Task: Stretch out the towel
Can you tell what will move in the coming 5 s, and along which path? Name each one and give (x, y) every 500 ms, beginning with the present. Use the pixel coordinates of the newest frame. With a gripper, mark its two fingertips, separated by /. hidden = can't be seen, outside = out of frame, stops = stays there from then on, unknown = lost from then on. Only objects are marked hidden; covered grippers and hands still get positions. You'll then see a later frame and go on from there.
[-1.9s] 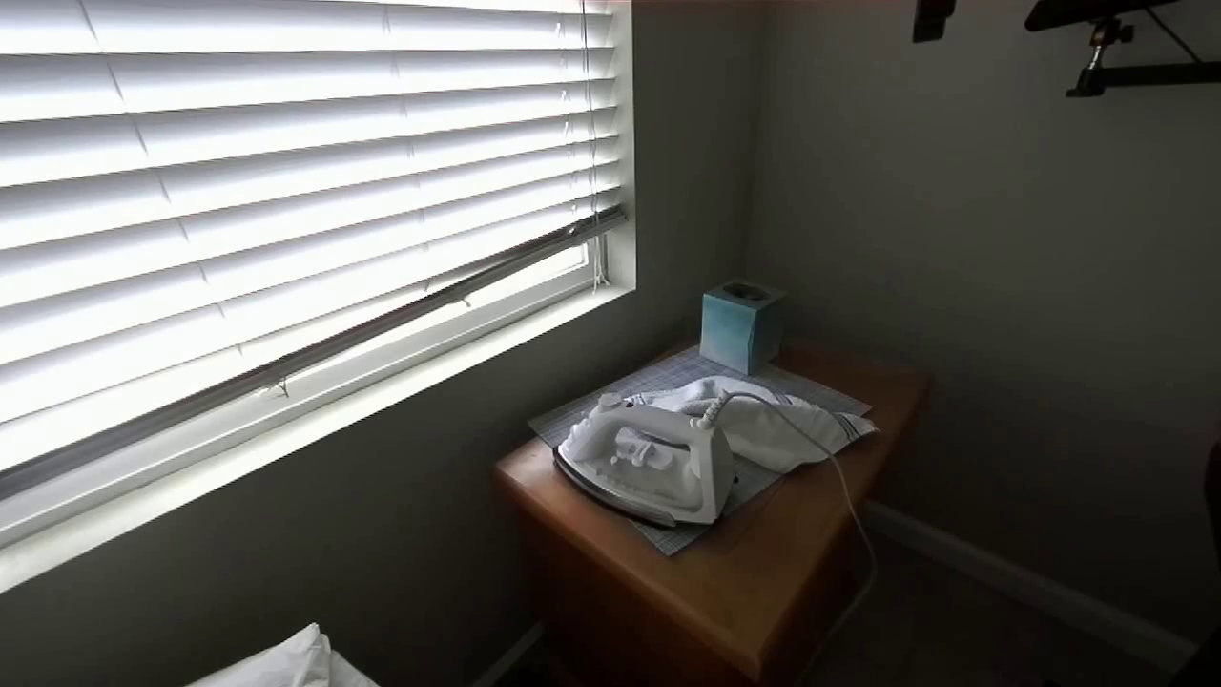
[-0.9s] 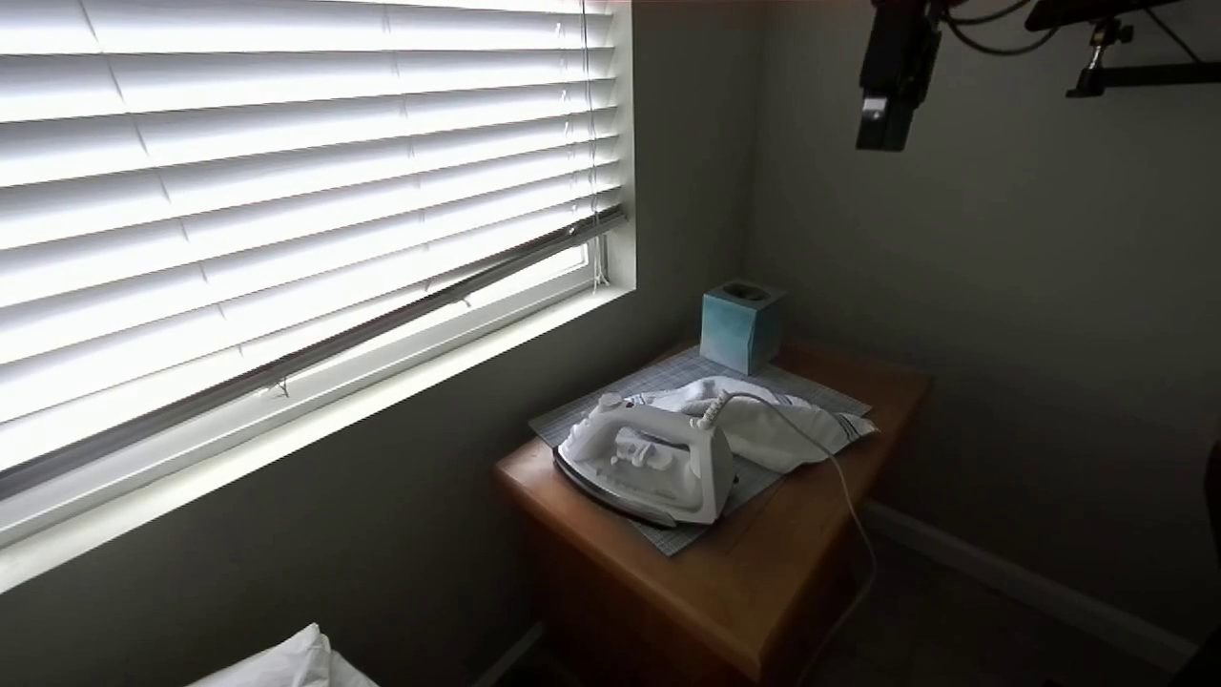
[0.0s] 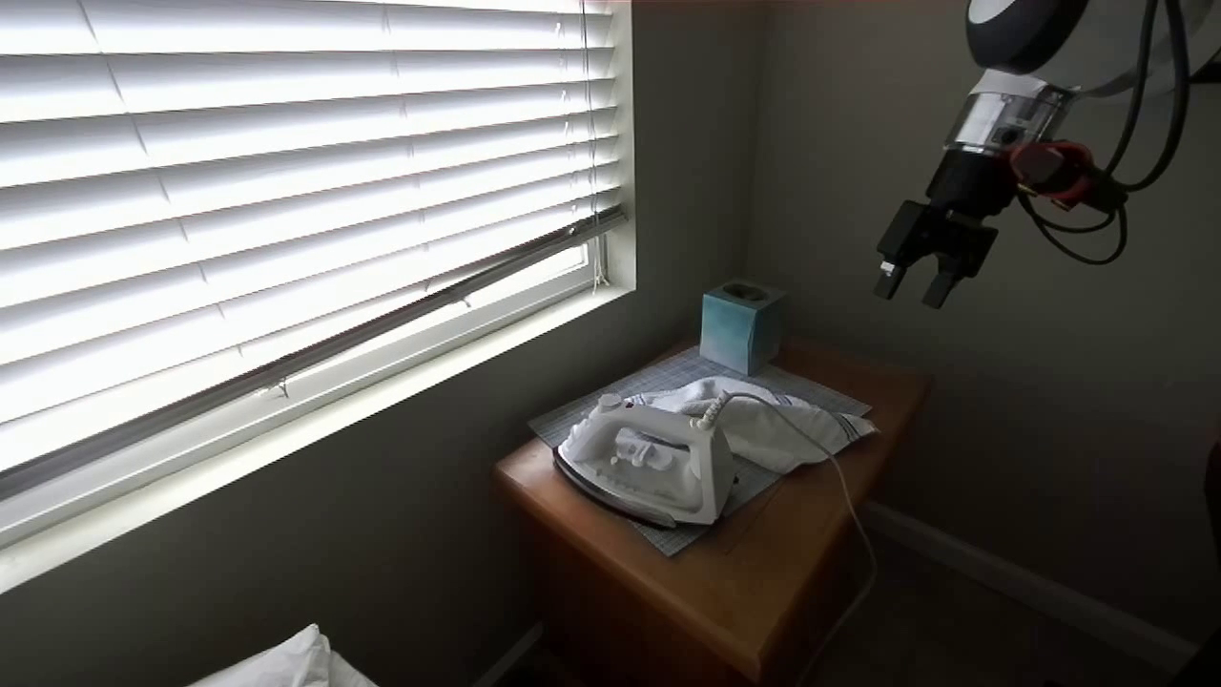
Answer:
black robot gripper: (881, 296)/(929, 305) (874, 297)/(923, 308) (855, 308)/(905, 322) (818, 335)/(868, 353) (797, 365)/(847, 383) (790, 377)/(839, 395) (777, 389)/(826, 408) (774, 393)/(817, 407) (781, 395)/(802, 401) (778, 383)/(787, 387) (769, 340)/(777, 343)

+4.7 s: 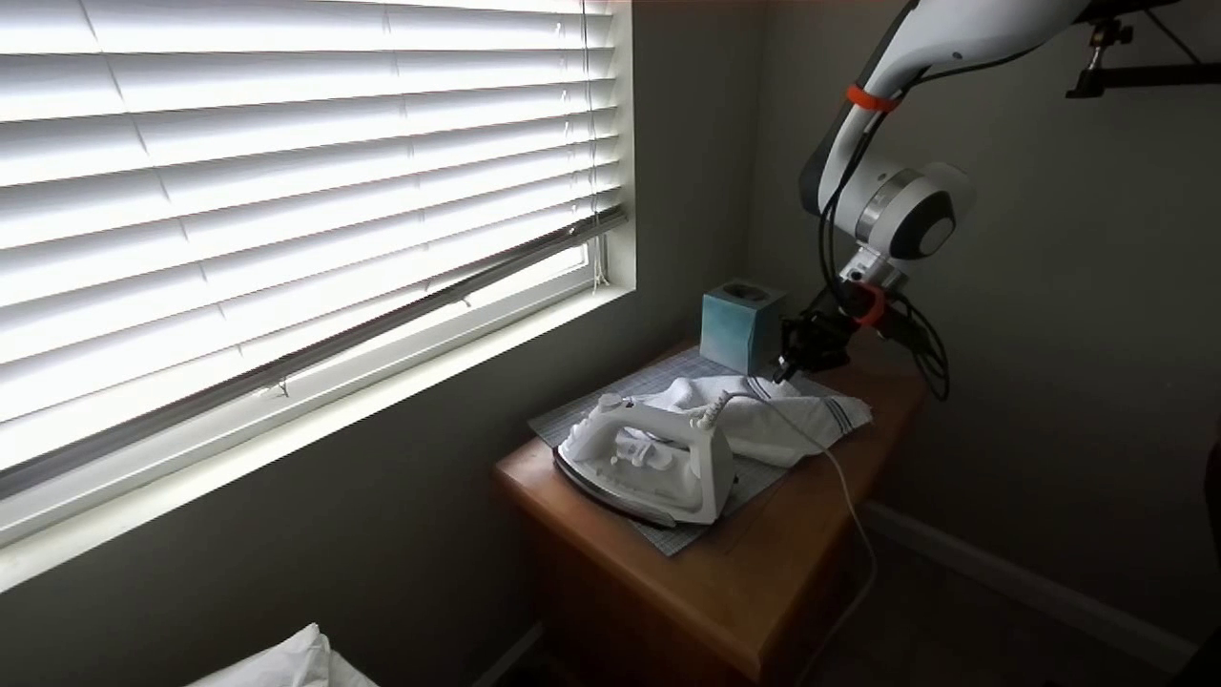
black robot gripper: (775, 378)/(782, 382) (768, 326)/(775, 330) (781, 352)/(787, 357) (779, 354)/(789, 362) (760, 322)/(794, 332) (747, 313)/(794, 324) (739, 325)/(788, 335) (731, 323)/(778, 335) (723, 316)/(768, 331) (719, 318)/(762, 336) (735, 351)/(781, 367)

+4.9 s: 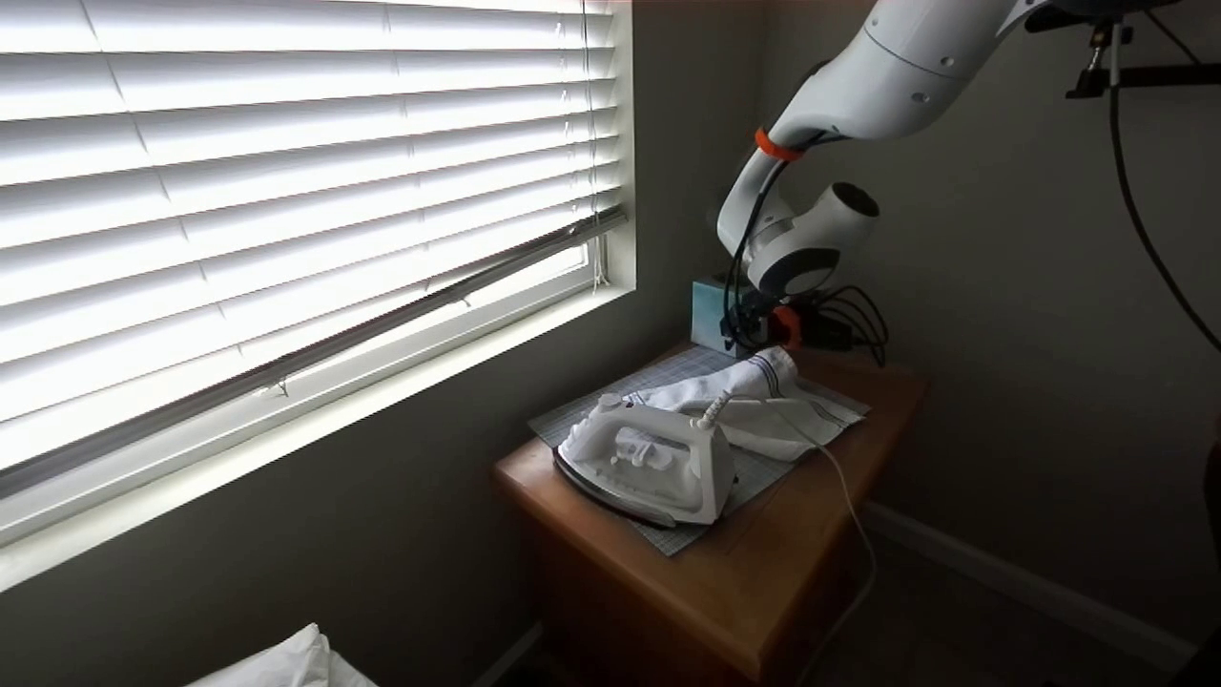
black robot gripper: (727, 345)/(771, 363) (759, 365)/(810, 379) (766, 361)/(819, 376) (765, 360)/(819, 377) (756, 356)/(811, 375) (746, 350)/(798, 369) (753, 358)/(790, 370) (746, 353)/(764, 358) (727, 340)/(737, 340) (713, 337)/(723, 336) (702, 334)/(722, 337)

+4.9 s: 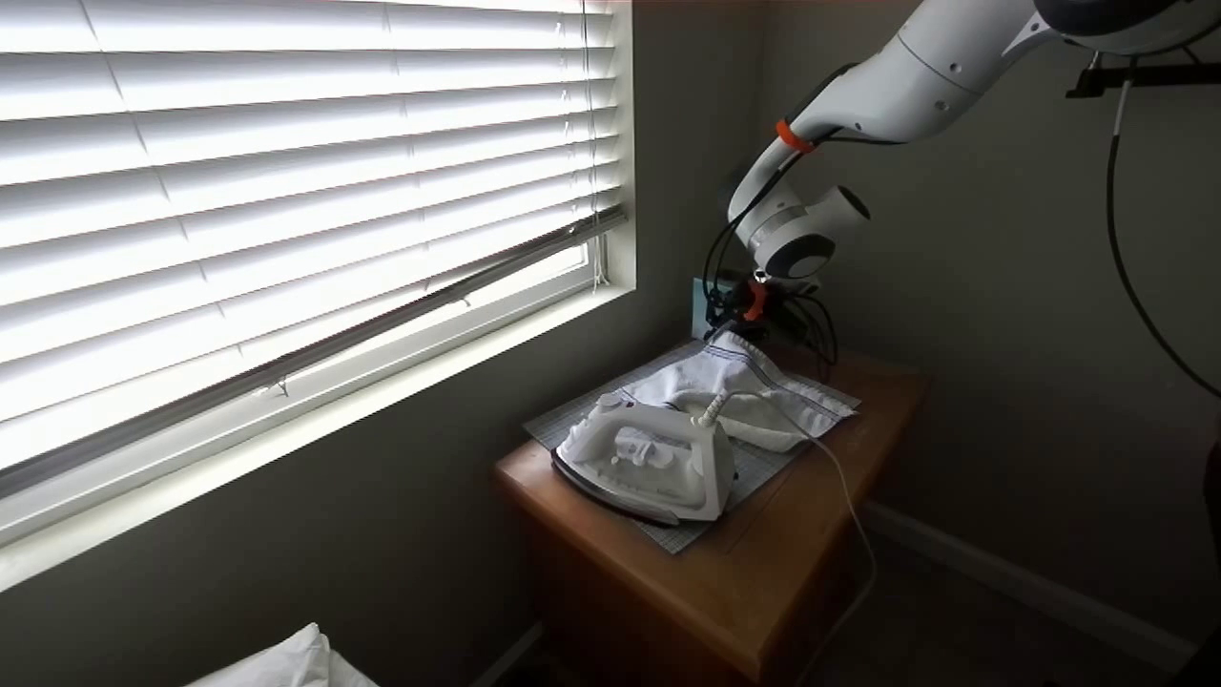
black robot gripper: (704, 340)/(715, 338) (695, 320)/(739, 334) (703, 316)/(751, 334) (717, 330)/(769, 346) (732, 351)/(791, 363) (741, 369)/(805, 381) (746, 387)/(814, 399) (751, 405)/(824, 417) (722, 385)/(782, 385) (690, 362)/(737, 350) (675, 388)/(699, 367)

